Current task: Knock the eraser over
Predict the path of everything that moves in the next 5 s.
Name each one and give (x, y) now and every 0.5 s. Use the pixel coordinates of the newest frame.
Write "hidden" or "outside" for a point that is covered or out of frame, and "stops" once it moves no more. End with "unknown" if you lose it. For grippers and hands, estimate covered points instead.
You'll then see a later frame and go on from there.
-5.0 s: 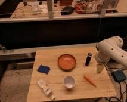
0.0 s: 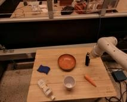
black eraser with white stripes: (88, 59) (85, 60) (83, 60) (81, 60) stops

